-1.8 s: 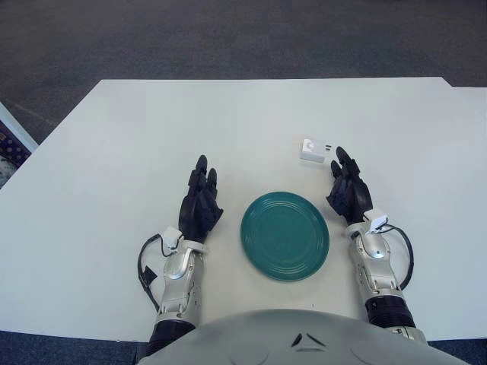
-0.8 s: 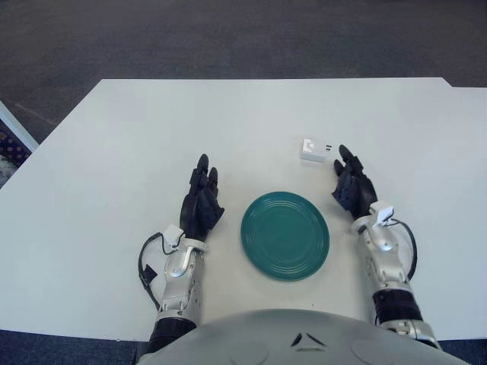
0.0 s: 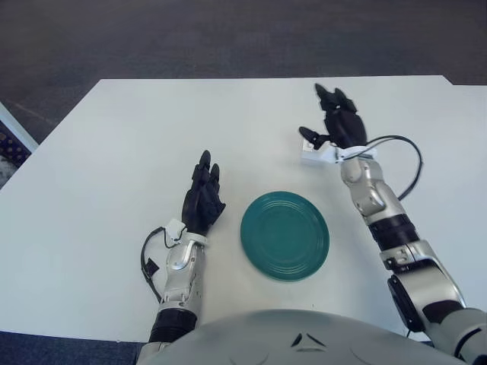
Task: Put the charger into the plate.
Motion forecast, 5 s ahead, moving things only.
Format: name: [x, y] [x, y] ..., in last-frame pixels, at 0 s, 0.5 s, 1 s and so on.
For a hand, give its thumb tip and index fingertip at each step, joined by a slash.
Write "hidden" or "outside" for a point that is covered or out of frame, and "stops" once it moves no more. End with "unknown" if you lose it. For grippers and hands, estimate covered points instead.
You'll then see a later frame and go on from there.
left robot hand: [207, 186]/[207, 151] [210, 191]/[209, 154] [210, 189]/[211, 153] [209, 188]/[210, 152] [209, 186]/[209, 151] [208, 184]/[208, 150] [207, 183]/[208, 148] [205, 182]/[208, 147] [203, 182]/[210, 147] [200, 182]/[210, 148] [197, 183]/[208, 149]
right robot hand: [300, 129]/[317, 84] [292, 145]/[300, 106] [291, 149]/[298, 113] [295, 152]/[302, 119] [298, 156]/[306, 124] [301, 159]/[310, 129] [305, 159]/[314, 132] [308, 160]/[317, 134] [310, 162]/[319, 135] [314, 163]/[320, 136] [318, 163]/[322, 136]

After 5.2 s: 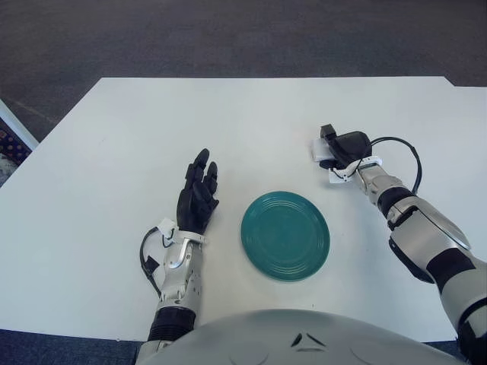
white charger: [325, 151] [314, 137] [293, 136] [279, 173] [280, 211] [280, 241] [280, 241] [277, 239] [273, 237] stops
left robot hand: [196, 183]/[206, 149] [194, 184]/[204, 149] [194, 184]/[204, 149] [194, 185]/[205, 150] [195, 187]/[206, 152] [195, 189]/[207, 154] [195, 189]/[207, 154] [197, 189]/[209, 155] [202, 193]/[210, 158] [202, 193]/[208, 158] [195, 191]/[202, 156]
right robot hand: [320, 163]/[323, 136] [311, 153]/[311, 123] [293, 155]/[286, 120] [285, 192]/[267, 157] [290, 227]/[262, 195] [294, 255]/[259, 226] [293, 255]/[259, 225] [290, 258]/[257, 223] [286, 263]/[247, 221] [285, 260]/[244, 212] [287, 244]/[248, 192]

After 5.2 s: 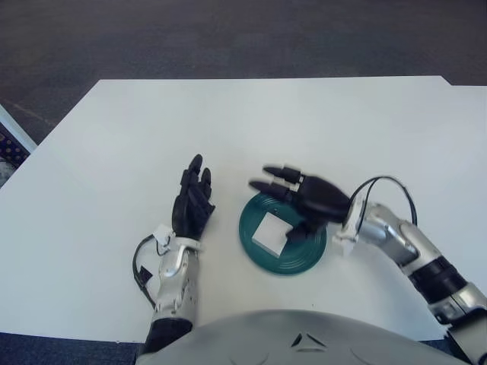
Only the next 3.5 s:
left robot hand: [192, 189]/[199, 155] [189, 188]/[196, 154] [187, 187]/[193, 153] [185, 186]/[190, 151] [187, 187]/[195, 153] [190, 189]/[197, 153] [193, 190]/[199, 155] [195, 191]/[202, 155]
right robot hand: [288, 237]/[250, 183] [305, 222]/[278, 171] [322, 206]/[306, 159] [339, 190]/[334, 148] [337, 175]/[326, 145] [338, 171]/[328, 143] [338, 170]/[330, 140] [337, 169]/[330, 138]

